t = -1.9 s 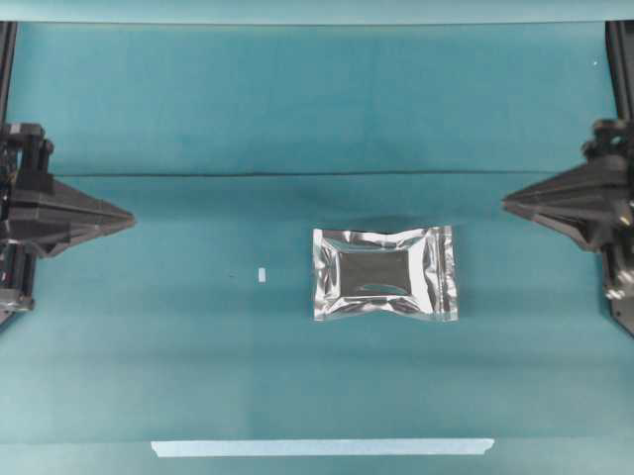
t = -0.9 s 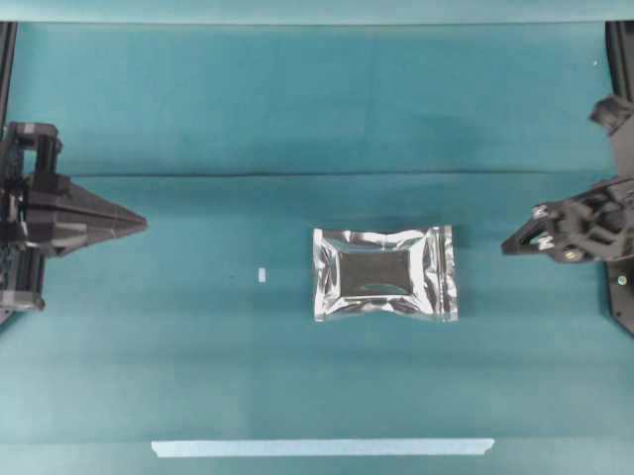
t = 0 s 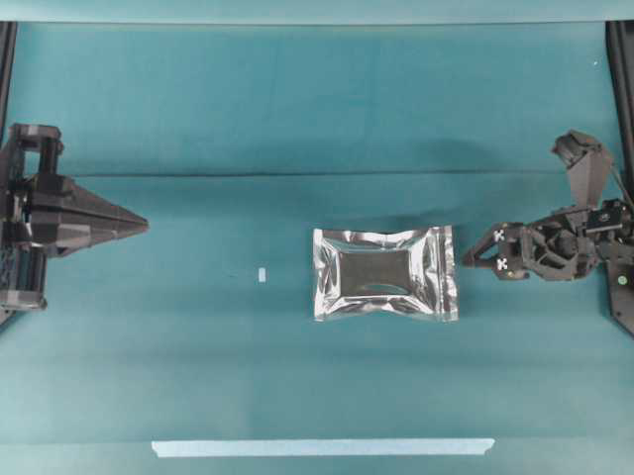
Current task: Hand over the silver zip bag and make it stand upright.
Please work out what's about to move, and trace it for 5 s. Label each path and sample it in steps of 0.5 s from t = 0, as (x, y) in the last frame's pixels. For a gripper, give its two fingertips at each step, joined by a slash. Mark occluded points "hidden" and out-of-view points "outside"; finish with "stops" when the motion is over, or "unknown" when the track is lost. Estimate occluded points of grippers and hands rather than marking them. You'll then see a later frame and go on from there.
silver zip bag: (384, 274) (384, 274) (384, 274) (384, 274) (383, 274) (381, 275) (381, 270) (384, 251) (377, 240) (354, 255) (338, 261)
robot's left gripper: (148, 226)/(148, 226) (149, 223)/(149, 223) (149, 222)/(149, 222) (149, 224)/(149, 224) (170, 230)/(170, 230) (168, 195)/(164, 260) (174, 196)/(170, 267) (175, 197)/(171, 268) (178, 198)/(175, 268) (182, 201)/(180, 269) (203, 204)/(202, 271)
robot's right gripper: (460, 259)/(497, 261) (434, 264)/(472, 266) (412, 266)/(449, 270) (416, 271)/(447, 274) (428, 275)/(432, 275) (425, 275)/(429, 275) (424, 273)/(428, 272) (419, 239)/(423, 236) (401, 230)/(405, 225) (366, 246)/(366, 238) (340, 241)/(339, 233)

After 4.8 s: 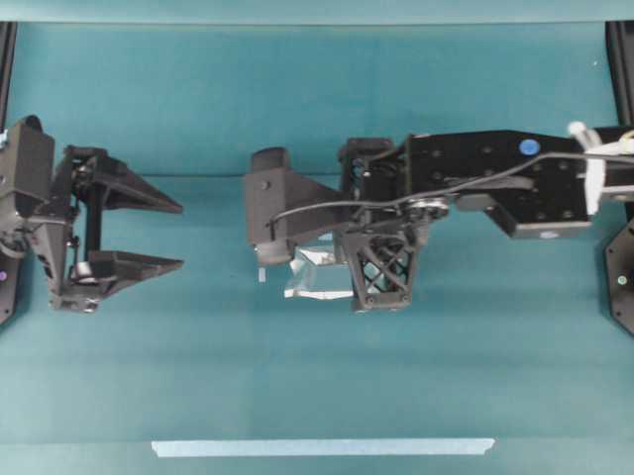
silver zip bag: (340, 264) (336, 257) (334, 254) (334, 250) stops
robot's left gripper: (190, 201)/(188, 269) (222, 211)/(222, 276) (233, 216)/(235, 279) (234, 216)/(236, 279) (266, 225)/(270, 284) (302, 222)/(310, 278) (327, 226)/(337, 279) (333, 236)/(340, 267) (336, 240)/(340, 264) (336, 242)/(340, 264) (334, 245)/(337, 264)
robot's right gripper: (344, 246)/(344, 239) (339, 238)/(338, 231) (335, 237)/(334, 229) (337, 238)/(336, 231) (335, 243)/(334, 235) (335, 247)/(334, 239) (336, 248)/(335, 241) (338, 249)/(337, 242) (337, 248)/(336, 240) (338, 250)/(337, 239) (327, 287)/(325, 220)

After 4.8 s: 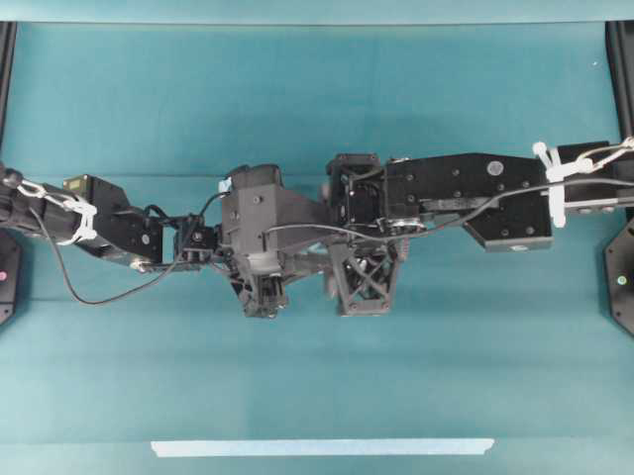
robot's left gripper: (336, 243)/(339, 264) (334, 246)/(337, 264) (334, 248)/(336, 265) (332, 250)/(334, 268) (331, 254)/(333, 272) stops
robot's right gripper: (334, 282)/(330, 220) (329, 282)/(333, 213) (374, 272)/(386, 204) (426, 267)/(435, 198) (439, 272)/(446, 204) (439, 273)/(446, 204) (438, 275)/(444, 207) stops

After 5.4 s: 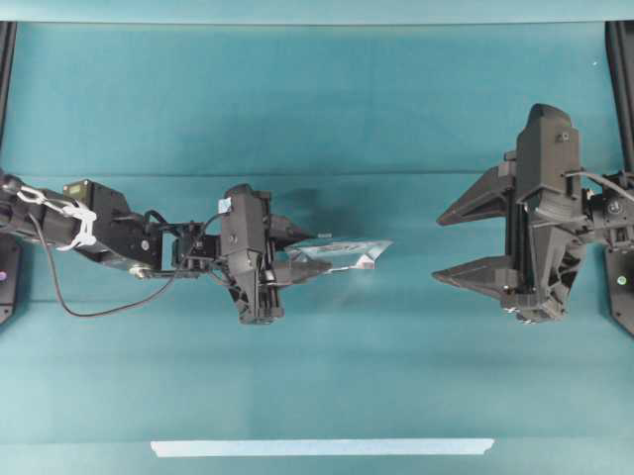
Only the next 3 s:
robot's right gripper: (439, 283)/(443, 214) (439, 283)/(443, 214) (439, 283)/(443, 214) (440, 284)/(444, 215) (444, 283)/(448, 215) (453, 266)/(460, 199) (453, 266)/(461, 200)

